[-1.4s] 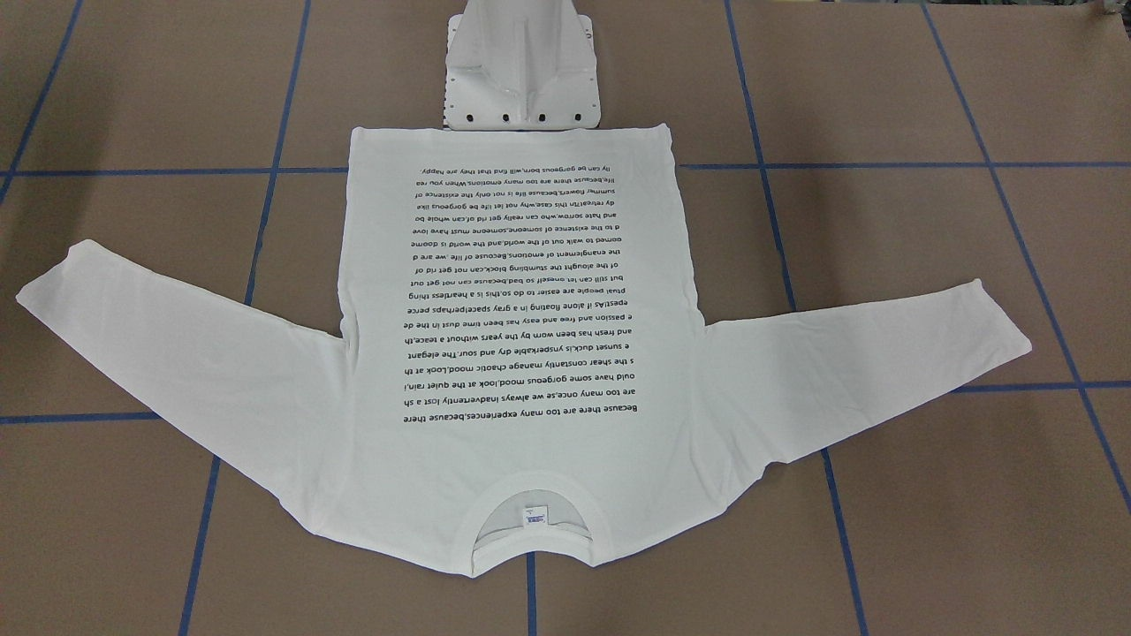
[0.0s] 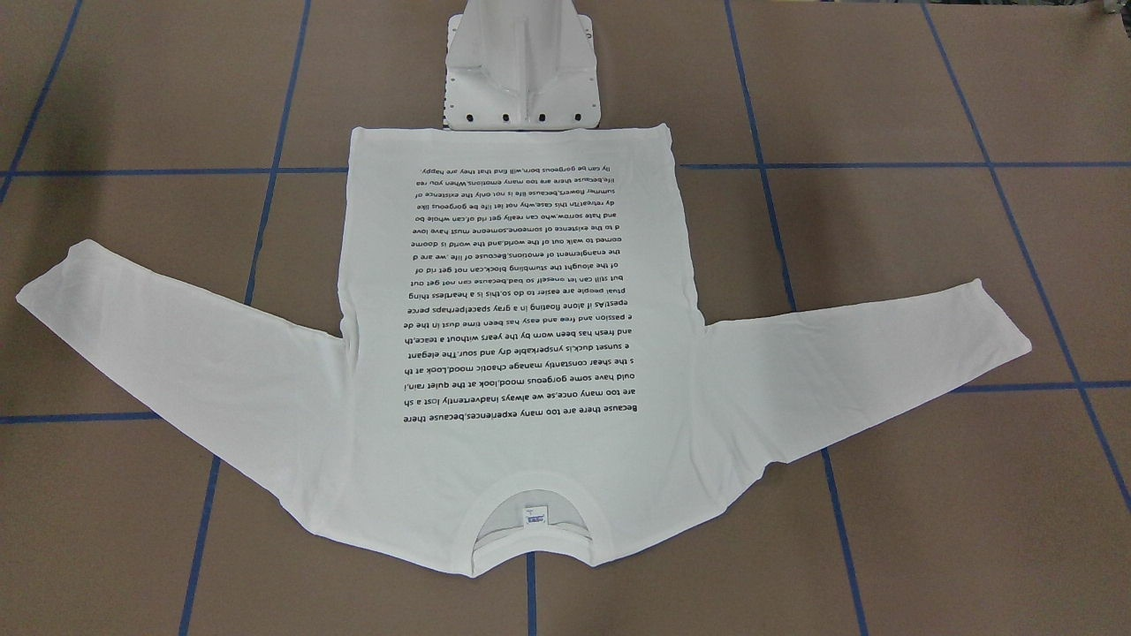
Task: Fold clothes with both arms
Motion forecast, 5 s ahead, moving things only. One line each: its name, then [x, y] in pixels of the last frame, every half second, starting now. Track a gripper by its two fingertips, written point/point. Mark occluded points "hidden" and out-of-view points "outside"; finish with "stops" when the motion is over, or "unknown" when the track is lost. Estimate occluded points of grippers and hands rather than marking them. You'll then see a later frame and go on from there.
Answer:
white long-sleeve shirt with black text: [512, 352] [512, 352] [512, 352] [512, 352] [512, 352] [513, 352] [513, 352] [514, 352] [515, 352] [522, 352] [536, 353]
robot's right gripper: outside outside [18, 299]/outside [24, 288]/outside [33, 288]/outside [44, 289]/[5, 288] [47, 290]/[10, 289] [48, 294]/[26, 294] [53, 294]/[53, 294] [73, 300]/[72, 300] [157, 330]/[157, 330]

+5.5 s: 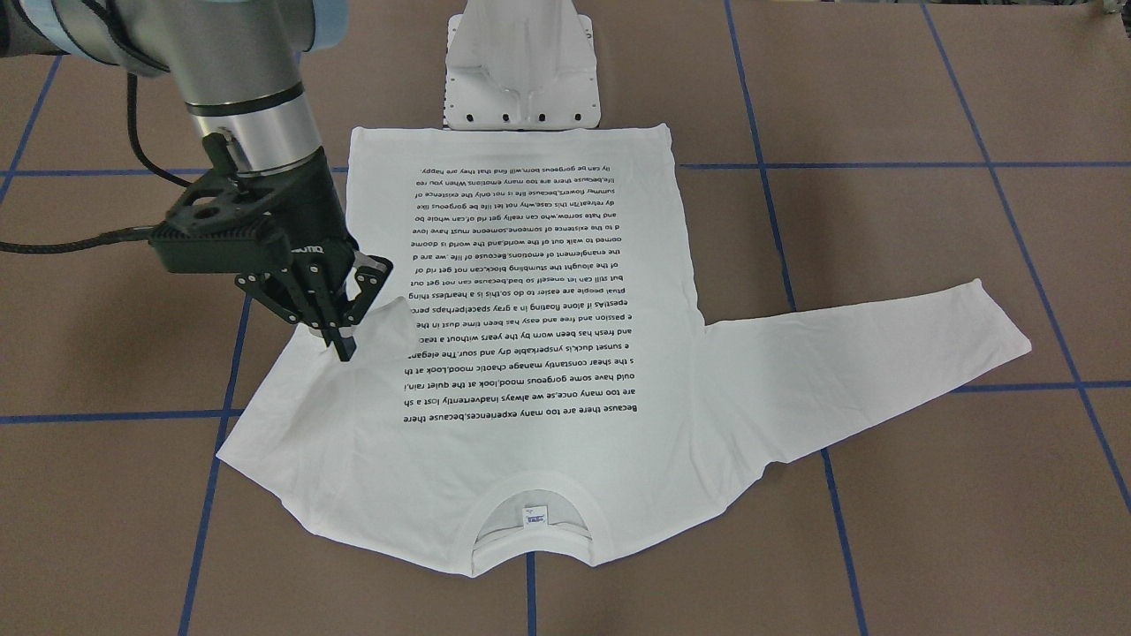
white long-sleeve shirt with black text: [550, 353] [558, 353] [566, 353] stops
robot's left gripper: outside outside outside outside outside outside outside [1078, 291]/[1011, 266] [1020, 279]/[960, 257] [1012, 295]/[954, 276] [993, 297]/[956, 285]
robot's right gripper: [346, 358]/[345, 358] [559, 411]/[558, 411] [645, 362]/[644, 362] [690, 334]/[689, 334] [707, 325]/[694, 326] [720, 334]/[652, 337] [600, 390]/[514, 388] [350, 355]/[257, 366] [263, 330]/[166, 346] stops

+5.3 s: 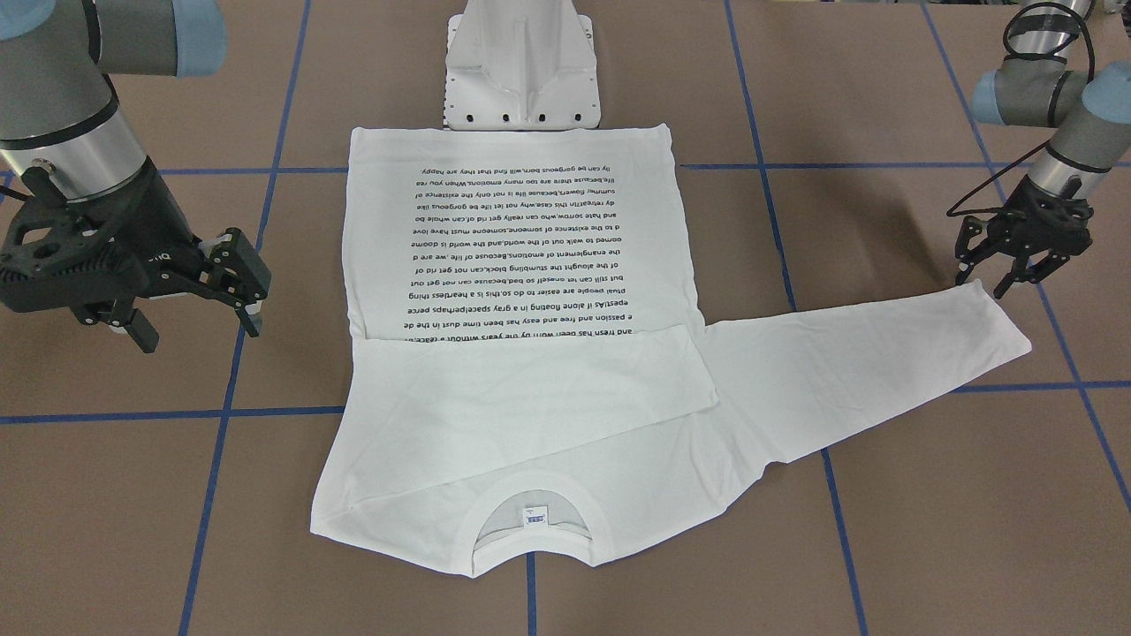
white long-sleeve shirt with black text: [573, 353] [573, 353] [573, 353] [567, 353] [559, 353] [547, 353] [538, 353] [532, 352] stops
robot's left gripper: [993, 296]/[958, 283] [994, 295]/[961, 284] [972, 291]/[972, 291] [959, 302]/[958, 302] [935, 365]/[935, 365] [817, 411]/[816, 411] [616, 362]/[615, 361] [478, 281]/[477, 280] [452, 249]/[451, 249] [456, 249]/[430, 234] [572, 287]/[510, 251]
robot's right gripper: [255, 331]/[159, 346] [254, 332]/[158, 347] [254, 332]/[158, 347] [256, 331]/[160, 346] [256, 332]/[161, 346] [255, 333]/[159, 347] [255, 331]/[159, 345] [252, 330]/[157, 342] [247, 328]/[153, 339] [250, 328]/[157, 339] [311, 321]/[223, 329]

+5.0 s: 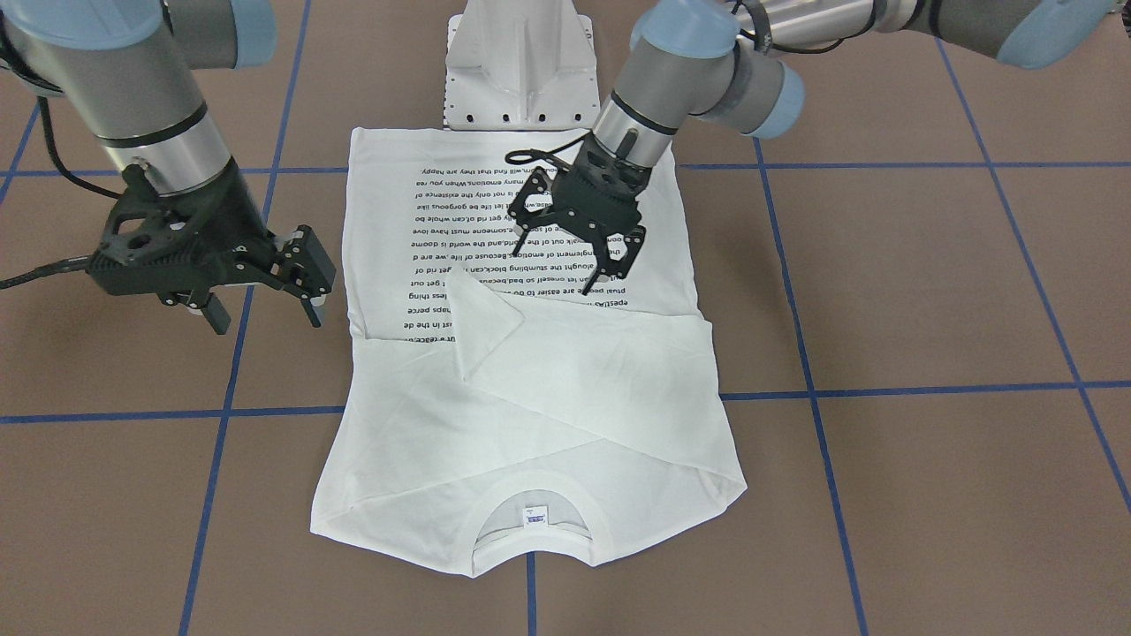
robot's left gripper: [582, 291]/[520, 255] [763, 343]/[695, 300] [843, 350]/[772, 304] stops
robot's right gripper: [317, 322]/[230, 329] [442, 338]/[364, 340] [517, 322]/[450, 321] [535, 326]/[482, 325] [535, 326]/[491, 326] [529, 325]/[496, 325] [526, 324]/[494, 324] [519, 320]/[507, 320] [503, 322]/[503, 322] [495, 322]/[495, 322] [421, 319]/[421, 319]

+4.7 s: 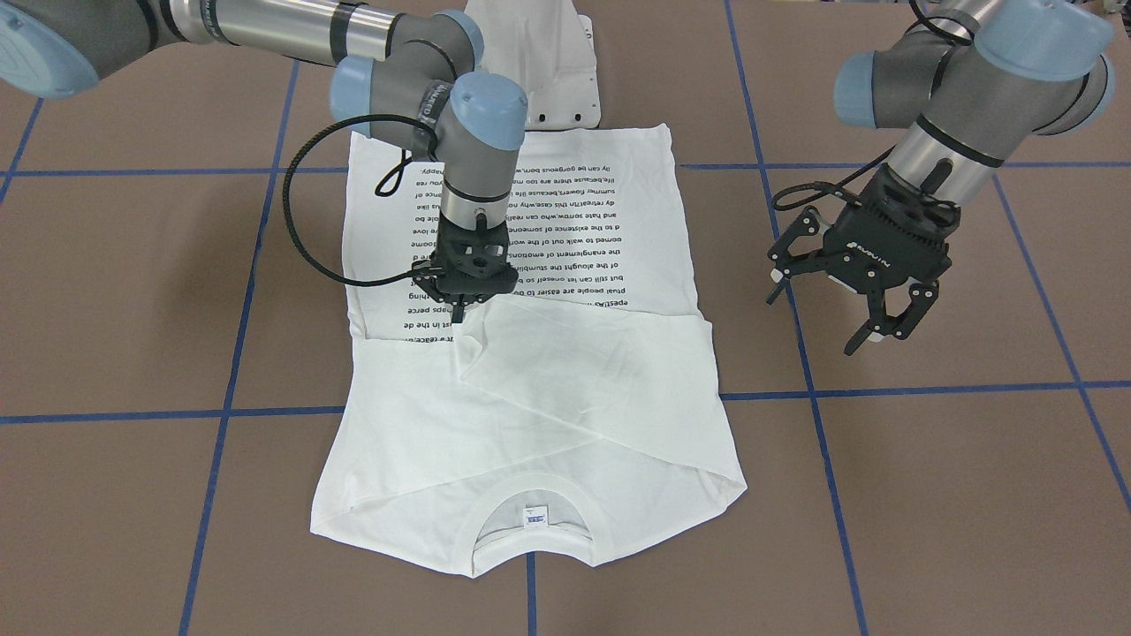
robot's left gripper: [844, 350]/[773, 304] [844, 350]/[773, 304] [844, 350]/[773, 304] [840, 346]/[769, 301] [761, 261]/[696, 229] [707, 182]/[652, 164] [702, 135]/[650, 129] [683, 135]/[637, 132] [671, 139]/[644, 137] [665, 140]/[652, 140] [658, 136]/[658, 136]
robot's right gripper: [458, 320]/[458, 320] [400, 327]/[400, 327] [381, 336]/[379, 336] [402, 325]/[356, 326] [380, 224]/[305, 229] [386, 156]/[320, 156] [395, 143]/[333, 141] stops

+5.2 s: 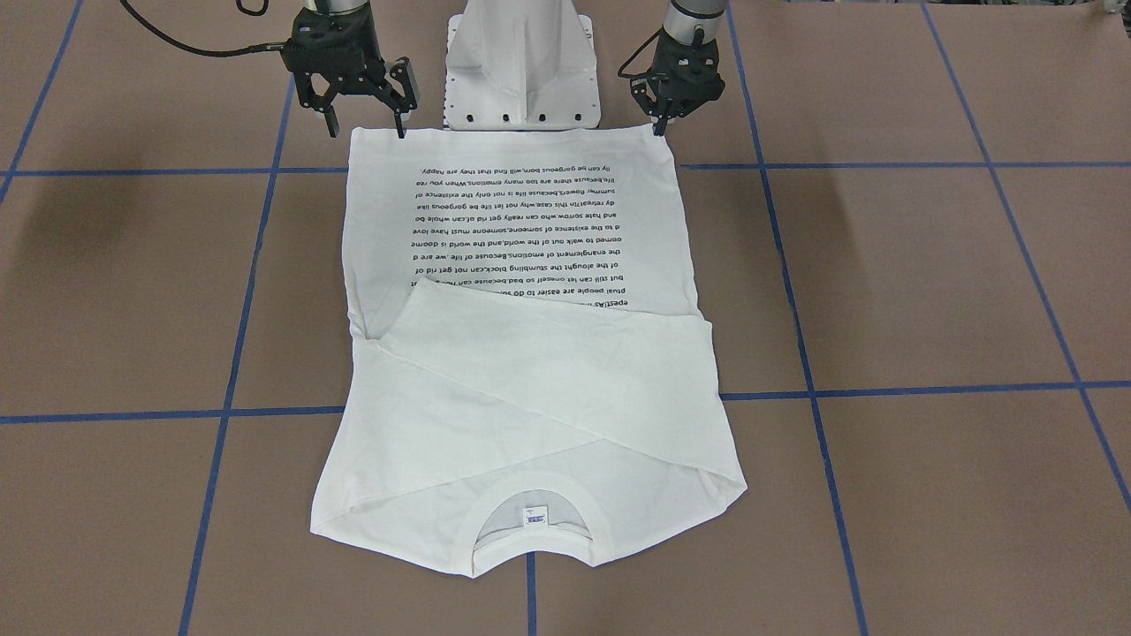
robot's left gripper: [657, 134]/[656, 134] [651, 130]/[651, 130] [648, 125]/[647, 125] [646, 121]/[646, 121] [645, 120]/[645, 120] [644, 118]/[644, 117] stops
robot's right gripper: [401, 137]/[339, 136] [385, 134]/[331, 134] [380, 139]/[338, 138] [377, 142]/[344, 142] [372, 148]/[341, 147] [374, 146]/[345, 146] [374, 145]/[345, 144] [375, 146]/[345, 145] [376, 145]/[348, 145] [366, 145]/[361, 145] [368, 136]/[368, 136]

